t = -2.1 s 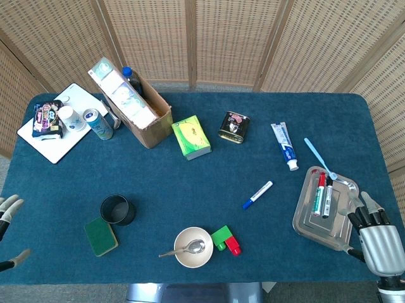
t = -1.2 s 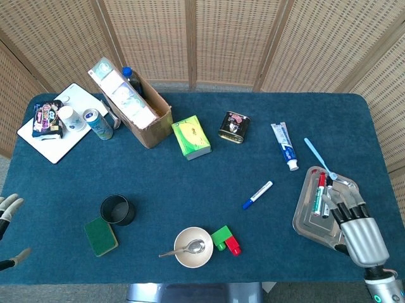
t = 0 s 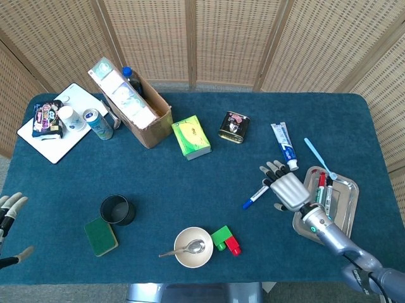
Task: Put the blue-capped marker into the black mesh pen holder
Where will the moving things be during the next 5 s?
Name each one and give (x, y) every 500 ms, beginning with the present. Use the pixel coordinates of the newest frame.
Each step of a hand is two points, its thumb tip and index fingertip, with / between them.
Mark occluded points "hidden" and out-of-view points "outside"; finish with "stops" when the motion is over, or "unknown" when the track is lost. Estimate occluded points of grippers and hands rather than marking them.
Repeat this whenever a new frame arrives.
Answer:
blue-capped marker: (258, 195) (258, 195) (258, 195) (258, 196) (260, 198) (265, 196) (280, 188) (286, 185) (292, 182) (297, 179) (304, 177)
black mesh pen holder: (118, 210) (118, 210) (118, 210) (118, 210) (118, 210) (118, 210) (118, 210) (118, 210) (118, 210) (128, 203) (175, 193)
left robot hand: (32, 248)/(27, 198) (32, 247)/(25, 198) (31, 247)/(25, 198) (31, 247)/(24, 197) (31, 247)/(23, 197) (36, 244)/(31, 194) (63, 232)/(65, 185) (101, 226)/(111, 182) (120, 229)/(132, 189) (135, 219)/(140, 192) (180, 208)/(187, 182)
right robot hand: (275, 205)/(264, 182) (263, 201)/(255, 186) (261, 200)/(254, 186) (261, 200)/(254, 188) (261, 200)/(255, 190) (266, 198)/(263, 188) (282, 191)/(279, 181) (288, 188)/(286, 178) (293, 186)/(292, 175) (299, 183)/(299, 174) (306, 181)/(305, 171)

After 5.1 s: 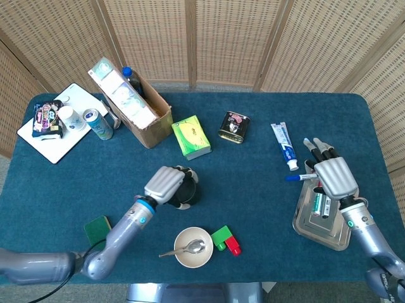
blue-capped marker: (305, 177) (308, 176) (304, 177) (297, 178) (286, 181) (267, 182) (234, 183) (196, 187) (172, 191) (166, 192) (172, 185)
left robot hand: (189, 206)/(197, 181) (196, 210)/(206, 179) (185, 204)/(198, 160) (127, 198)/(138, 150) (67, 206)/(67, 158) (36, 218)/(27, 173) (39, 222)/(30, 177) (37, 221)/(28, 176) (35, 220)/(24, 175) stops
right robot hand: (307, 181)/(306, 171) (310, 180)/(309, 170) (305, 181)/(305, 171) (299, 182)/(300, 173) (286, 184)/(288, 175) (264, 185)/(267, 177) (231, 186)/(234, 179) (194, 190)/(196, 183) (170, 195)/(172, 187) (164, 195)/(167, 188) (172, 190)/(171, 180)

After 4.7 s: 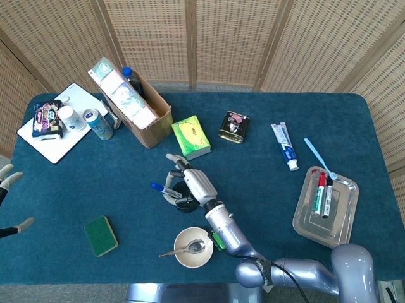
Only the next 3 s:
blue-capped marker: (166, 191) (175, 181) (192, 194) (189, 192) (189, 195) stops
left robot hand: (33, 219)/(22, 174) (34, 219)/(23, 174) (35, 220)/(25, 175) (37, 223)/(28, 177) (39, 226)/(33, 180) (37, 230)/(30, 183) (30, 234)/(20, 185)
right robot hand: (165, 194)/(167, 187) (177, 186)/(173, 175) (181, 198)/(178, 175) (225, 181)/(221, 140) (294, 188)/(294, 145) (346, 200)/(351, 157) (361, 213)/(372, 169)

